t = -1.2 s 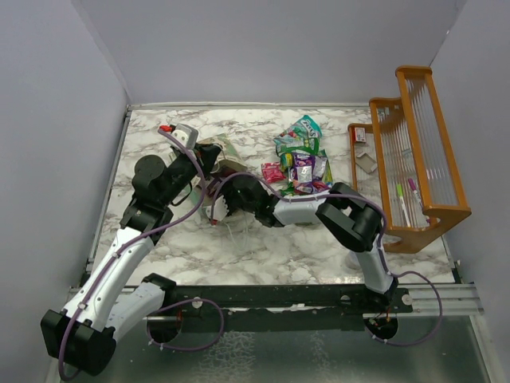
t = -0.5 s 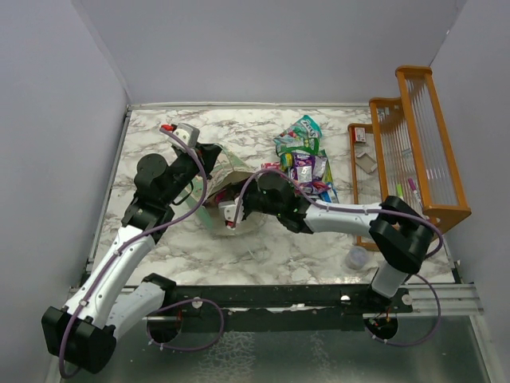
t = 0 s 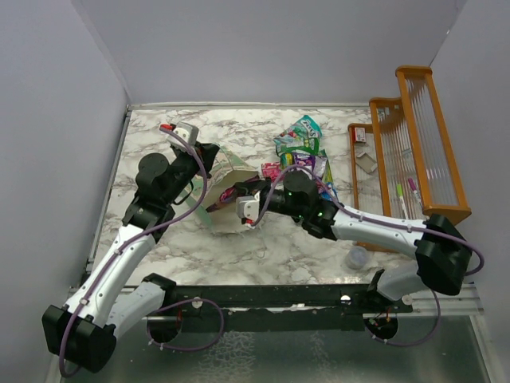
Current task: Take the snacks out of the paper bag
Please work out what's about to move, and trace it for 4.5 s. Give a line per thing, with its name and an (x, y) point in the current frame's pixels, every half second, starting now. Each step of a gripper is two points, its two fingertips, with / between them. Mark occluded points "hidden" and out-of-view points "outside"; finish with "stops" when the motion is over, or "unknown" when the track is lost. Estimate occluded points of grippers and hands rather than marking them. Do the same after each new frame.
green paper bag: (222, 190) (221, 187) (222, 185) (216, 181) (209, 175) (215, 170) (221, 186) (213, 186) (206, 186) (200, 186)
purple snack packet: (229, 195) (244, 188) (262, 181) (265, 206) (261, 241) stops
robot's left gripper: (219, 144)/(219, 144) (210, 141)/(210, 141) (207, 143)/(207, 143) (204, 143)/(204, 143) (201, 142)/(201, 142) (200, 106)/(200, 106) (172, 143)/(172, 143) (146, 142)/(146, 142) (127, 126)/(160, 118) (114, 109)/(155, 110)
robot's right gripper: (233, 187)/(233, 186) (254, 167)/(255, 165) (283, 158)/(284, 157) (273, 160)/(274, 159) (271, 179)/(274, 174) (278, 172)/(306, 159) (282, 169)/(312, 156) (287, 155)/(319, 149) (310, 134)/(344, 131) (375, 112)/(411, 109)

